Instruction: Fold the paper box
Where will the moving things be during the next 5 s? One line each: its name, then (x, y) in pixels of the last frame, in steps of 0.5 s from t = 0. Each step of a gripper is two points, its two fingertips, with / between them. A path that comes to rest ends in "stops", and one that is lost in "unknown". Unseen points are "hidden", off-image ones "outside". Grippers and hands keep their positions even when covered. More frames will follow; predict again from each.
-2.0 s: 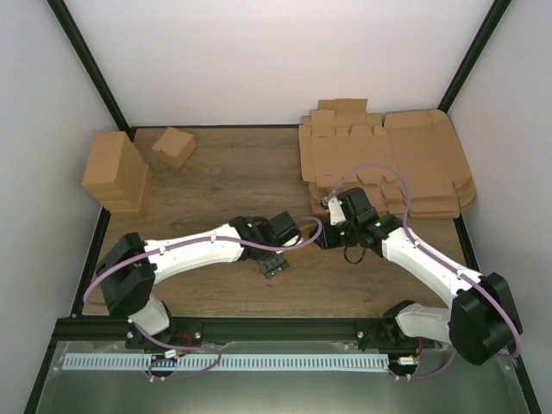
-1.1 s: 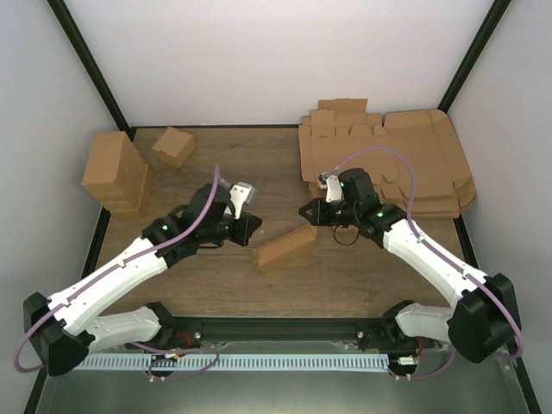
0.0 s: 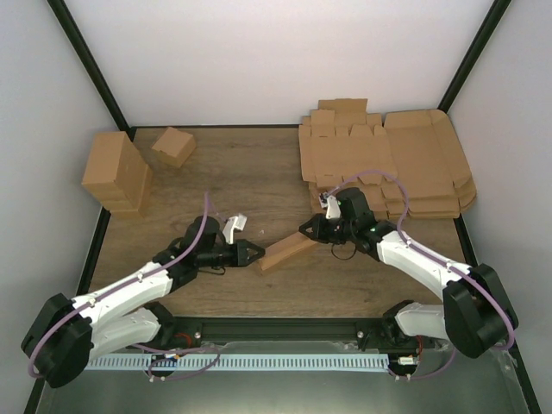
robot's left gripper: (265, 252)/(265, 252) (263, 257)/(263, 257) (265, 246)/(265, 246) (268, 254)/(268, 254) (269, 261)/(269, 261) (268, 264)/(268, 264) (270, 252)/(270, 252) (266, 259)/(266, 259) (266, 259)/(266, 259) (262, 257)/(262, 257) (261, 259)/(261, 259)
robot's right gripper: (300, 230)/(300, 230) (298, 228)/(298, 228) (292, 215)/(292, 215) (297, 212)/(297, 212) (297, 223)/(297, 223) (298, 229)/(298, 229) (298, 227)/(298, 227) (297, 223)/(297, 223) (295, 219)/(295, 219) (294, 220)/(294, 220) (297, 215)/(298, 215)

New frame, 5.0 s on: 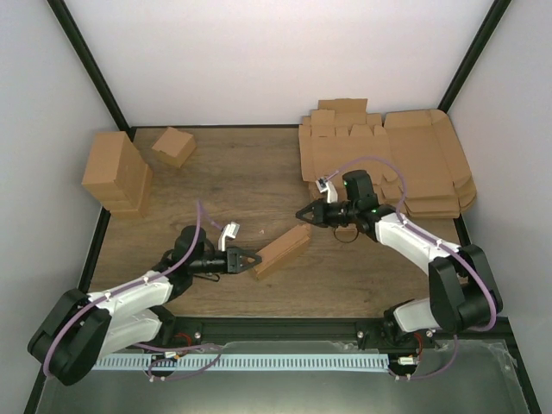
robot's left gripper: (261, 259)/(262, 259) (261, 258)/(261, 258) (259, 243)/(263, 243) (254, 242)/(262, 244) (251, 238)/(262, 240) (246, 238)/(263, 244) (242, 238)/(263, 246) (246, 237)/(267, 246) (255, 240)/(278, 252) (259, 241)/(280, 251) (262, 241)/(282, 250)
robot's right gripper: (298, 215)/(298, 215) (302, 214)/(302, 214) (309, 205)/(309, 205) (311, 203)/(312, 203) (312, 202)/(313, 202) (312, 208)/(315, 206) (312, 208)/(317, 205) (314, 209)/(319, 206) (307, 215)/(313, 211) (298, 220)/(303, 217) (296, 219)/(299, 217)

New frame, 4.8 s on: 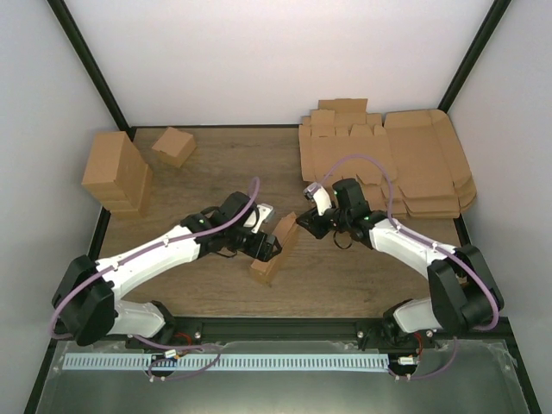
brown cardboard box: (275, 248) (275, 248) (275, 251) (274, 254) (272, 259) (271, 261) (271, 261) (269, 262) (265, 263) stops
robot's left gripper: (261, 241)/(281, 250) (267, 233)/(293, 245) (267, 238)/(292, 249) (270, 242)/(283, 251) (266, 247)/(279, 261) (267, 242)/(282, 260) (268, 243)/(283, 260) (269, 244)/(282, 260) (267, 244)/(279, 258) stops
robot's right gripper: (297, 221)/(300, 218) (298, 217)/(302, 215) (301, 212)/(305, 210) (303, 213)/(307, 210) (304, 231)/(309, 227) (302, 240)/(306, 237) (299, 239)/(303, 237) (300, 237)/(300, 237) (292, 241)/(292, 241) (295, 242)/(297, 240) (293, 241)/(296, 239)

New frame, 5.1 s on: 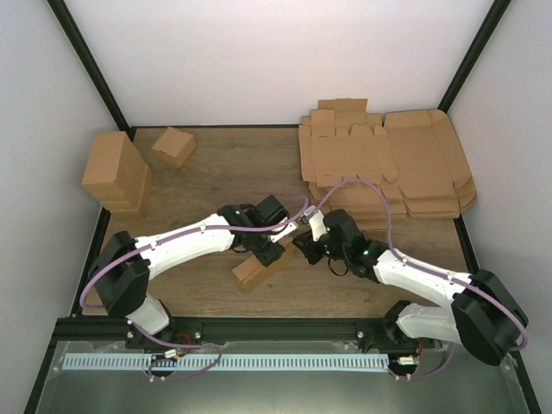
robot's left gripper: (269, 245)/(278, 257) (269, 245)/(279, 257) (269, 246)/(279, 258) (269, 246)/(279, 258) (269, 246)/(278, 257) (269, 246)/(278, 257) (269, 246)/(278, 258) (265, 244)/(281, 263) (257, 236)/(261, 238) (255, 257)/(255, 257) (254, 269)/(254, 269)
robot's right gripper: (293, 241)/(297, 238) (293, 242)/(297, 239) (292, 243)/(295, 241) (292, 240)/(292, 240) (293, 239)/(293, 239) (293, 241)/(293, 241) (292, 243)/(294, 242) (294, 247)/(303, 242) (298, 218)/(303, 217) (282, 225)/(282, 225) (278, 237)/(278, 237)

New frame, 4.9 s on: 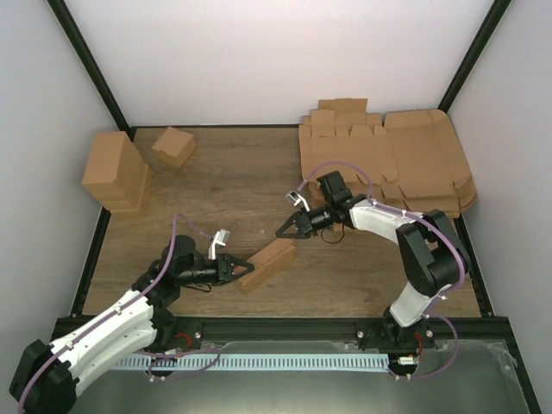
robot's right gripper: (277, 235)/(277, 235) (280, 247)/(280, 247) (278, 239)/(278, 239) (277, 238)/(277, 238) (275, 233)/(275, 234) (277, 244)/(277, 244) (278, 240)/(278, 240) (280, 246)/(280, 246) (282, 245)/(282, 245) (285, 252)/(285, 252) (286, 251)/(286, 251)

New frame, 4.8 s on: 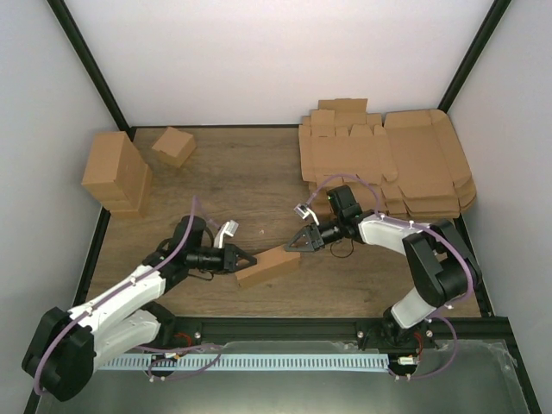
brown cardboard box: (267, 266) (269, 265) (271, 264) (273, 263) (281, 279) (282, 288) (282, 288) (283, 288) (283, 287) (282, 283) (280, 277)
robot's left gripper: (256, 262)/(257, 262) (256, 268)/(256, 268) (254, 256)/(254, 256) (262, 284)/(262, 284) (280, 279)/(280, 280) (263, 276)/(290, 287) (254, 279)/(283, 286) (245, 309)/(267, 298) (252, 313)/(273, 299) (253, 315)/(272, 299) (259, 302)/(269, 286)
robot's right gripper: (286, 248)/(286, 248) (286, 251)/(286, 251) (289, 243)/(290, 243) (294, 252)/(294, 252) (307, 267)/(307, 267) (314, 267)/(314, 267) (302, 266)/(305, 266) (300, 259)/(301, 259) (302, 262)/(302, 262) (305, 258)/(306, 258) (306, 258)/(306, 258)

